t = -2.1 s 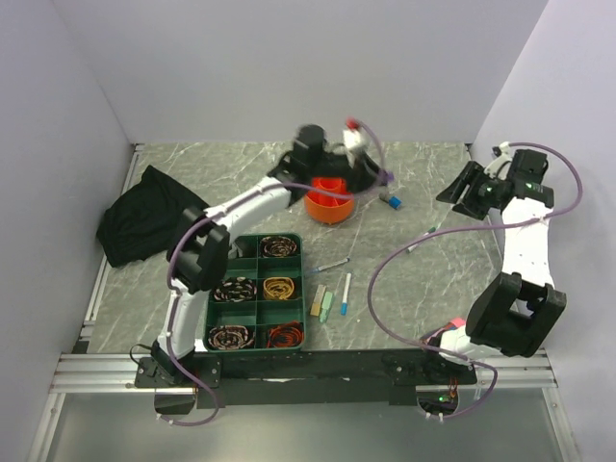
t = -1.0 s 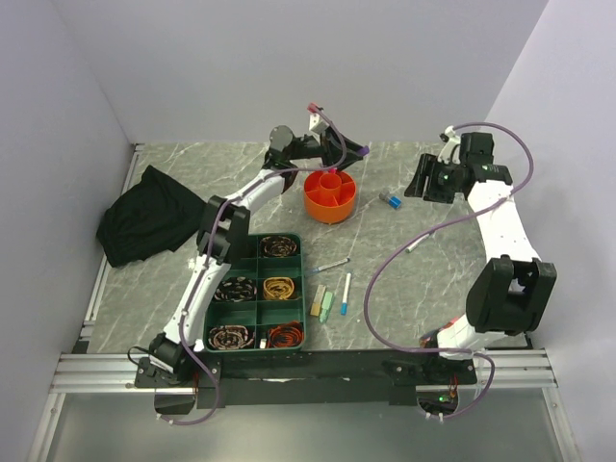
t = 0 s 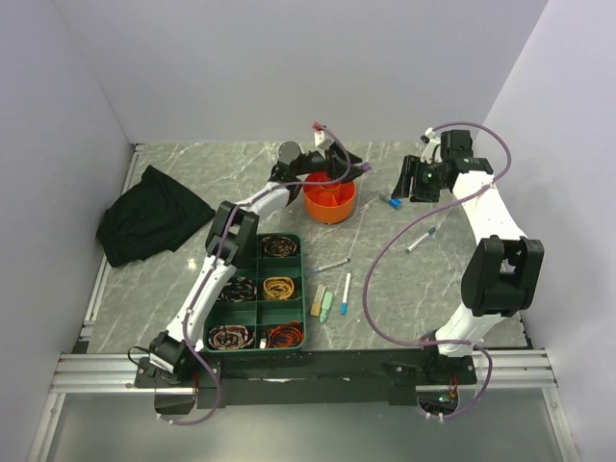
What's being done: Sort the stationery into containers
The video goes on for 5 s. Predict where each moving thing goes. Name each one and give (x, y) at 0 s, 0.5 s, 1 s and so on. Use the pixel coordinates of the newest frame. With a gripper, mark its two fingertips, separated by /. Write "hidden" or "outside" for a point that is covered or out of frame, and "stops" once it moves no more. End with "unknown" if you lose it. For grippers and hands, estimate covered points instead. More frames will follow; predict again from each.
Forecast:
black highlighter with purple cap: (359, 170) (361, 173) (359, 171) (359, 171) (359, 171) (359, 171) hidden (372, 180) hidden hidden (336, 177)
robot's left gripper: (361, 162)/(363, 170) (345, 144)/(348, 156) (302, 123)/(317, 141) (250, 145)/(277, 159) (243, 147)/(271, 160) (246, 142)/(275, 153) (249, 143)/(277, 154) (254, 144)/(281, 155) (262, 144)/(287, 161) (269, 114)/(287, 128) (293, 136)/(294, 140)
robot's right gripper: (393, 196)/(409, 199) (389, 194)/(405, 197) (380, 143)/(398, 145) (348, 160)/(363, 163) (347, 163)/(362, 166) (345, 170)/(359, 173) (350, 174)/(359, 176) (368, 185)/(375, 186) (372, 179)/(379, 179) (379, 157)/(385, 152) (368, 185)/(370, 177)

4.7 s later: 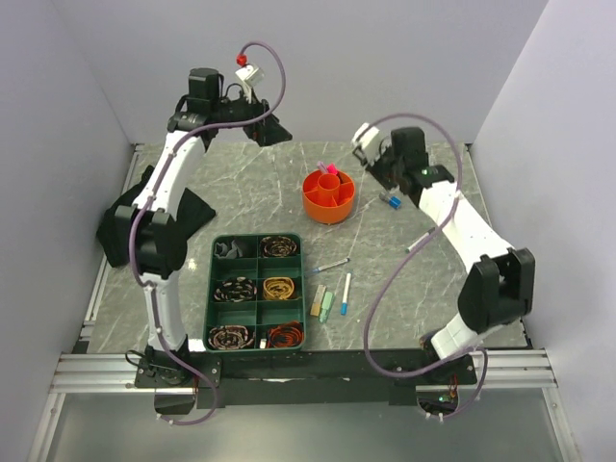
black highlighter with purple cap: hidden (336, 177) (327, 188) (323, 193) (324, 187) (324, 173) (329, 161) (342, 164) (343, 162) (339, 157) (335, 151)
robot's left gripper: (279, 122)/(291, 136) (302, 150)/(302, 150) (318, 181)/(322, 182) (316, 181)/(321, 184) (326, 192)/(328, 194) (321, 185)/(321, 186) (326, 170)/(326, 170) (333, 178)/(332, 178) (333, 174)/(332, 175) (331, 173)/(330, 173) (326, 163)/(325, 163)
robot's right gripper: (378, 175)/(383, 168) (360, 180)/(361, 171) (344, 185)/(343, 177) (341, 189)/(340, 181) (339, 185)/(337, 177) (344, 169)/(352, 148) (361, 144)/(361, 149) (348, 147)/(345, 146) (343, 151)/(340, 150) (336, 131)/(338, 129) (339, 158)/(342, 156)

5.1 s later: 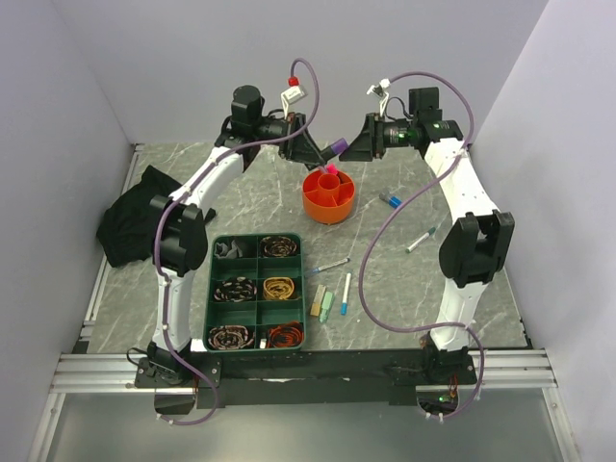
black highlighter with purple cap: (334, 150) (335, 151) (336, 151) (337, 152) (338, 152) (340, 158) (347, 168) (348, 171) (343, 173) stops
robot's left gripper: (326, 163)/(325, 163) (327, 164)/(326, 164) (328, 164)/(327, 165) (330, 166)/(329, 166) (332, 164)/(330, 167) (285, 151)/(299, 154) (260, 153)/(282, 157) (261, 153)/(285, 159) (247, 152)/(275, 156) (252, 155)/(280, 159) (252, 147)/(280, 155)
robot's right gripper: (339, 157)/(342, 155) (346, 155)/(348, 151) (343, 156)/(345, 153) (341, 150)/(343, 147) (338, 149)/(339, 148) (347, 150)/(349, 148) (347, 161)/(349, 158) (346, 168)/(348, 165) (340, 176)/(342, 173) (336, 177)/(343, 169) (339, 170)/(348, 161)

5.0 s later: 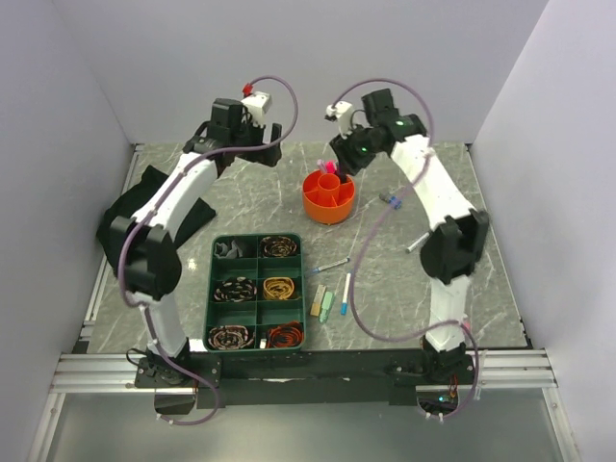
thin blue and white pen: (330, 266) (330, 266) (330, 266) (330, 266) (329, 266) (332, 241) (338, 191) (329, 156) (335, 154) (341, 174) (344, 183)
robot's left gripper: (253, 146)/(281, 155) (228, 151)/(257, 157) (209, 155)/(239, 160) (202, 159)/(232, 163) (201, 162)/(231, 166) (200, 164)/(230, 167) (220, 163)/(247, 167) (240, 156)/(264, 165) (246, 155)/(269, 165) stops
robot's right gripper: (341, 171)/(349, 162) (339, 258)/(339, 244) (320, 262)/(318, 252) (320, 270)/(317, 261) (319, 272)/(316, 264) (319, 269)/(319, 269) (324, 189)/(324, 189) (321, 145)/(321, 145) (331, 146)/(331, 146) (335, 160)/(335, 160) (335, 172)/(342, 166)

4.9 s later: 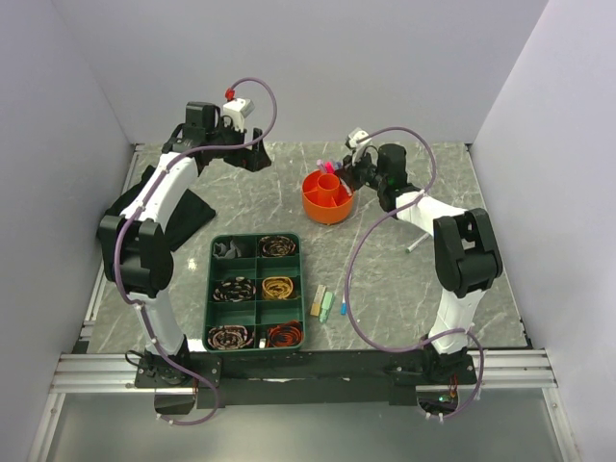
white marker with blue cap: (346, 294) (346, 294) (346, 294) (346, 294) (346, 294) hidden hidden (338, 192) (330, 172) (336, 178) (341, 183)
robot's left gripper: (248, 153)/(271, 162) (250, 149)/(273, 158) (246, 157)/(270, 166) (220, 171)/(246, 178) (210, 173)/(237, 179) (207, 174)/(234, 179) (208, 174)/(235, 179) (234, 180)/(257, 183) (228, 180)/(253, 188) (234, 174)/(259, 184) (234, 174)/(259, 184)
robot's right gripper: (337, 170)/(338, 169) (341, 167)/(350, 159) (354, 263)/(347, 253) (350, 281)/(342, 275) (349, 295)/(342, 291) (349, 299)/(343, 296) (347, 288)/(347, 288) (336, 187)/(336, 187) (328, 165)/(328, 165) (332, 168)/(332, 168) (340, 181)/(340, 181)

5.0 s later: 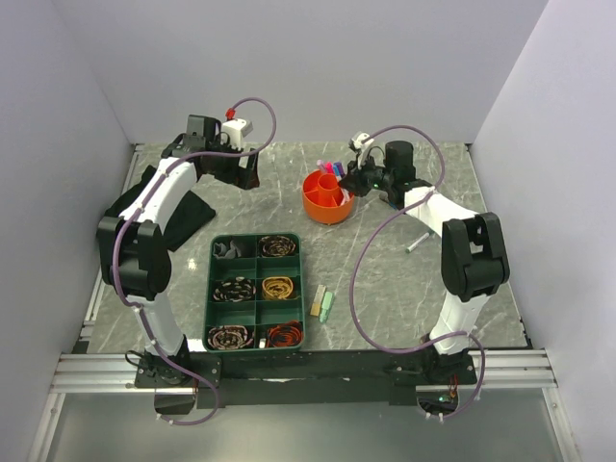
white marker with green cap: (421, 240) (421, 240) (421, 240) (421, 240) (421, 240) (421, 240) (420, 239) (412, 230) (363, 176) (353, 182) (343, 189)
robot's left gripper: (234, 174)/(259, 184) (235, 174)/(260, 183) (239, 164)/(265, 176) (238, 174)/(264, 185) (241, 184)/(267, 193) (244, 181)/(269, 189) (245, 181)/(271, 188) (245, 179)/(271, 186) (242, 176)/(268, 183) (235, 174)/(261, 180) (230, 176)/(256, 181)
robot's right gripper: (339, 183)/(341, 180) (348, 171)/(357, 164) (422, 187)/(442, 198) (427, 220)/(434, 228) (420, 225)/(427, 232) (425, 234)/(431, 241) (428, 231)/(431, 234) (425, 228)/(425, 228) (362, 155)/(362, 155) (352, 157)/(352, 157) (345, 172)/(345, 172)

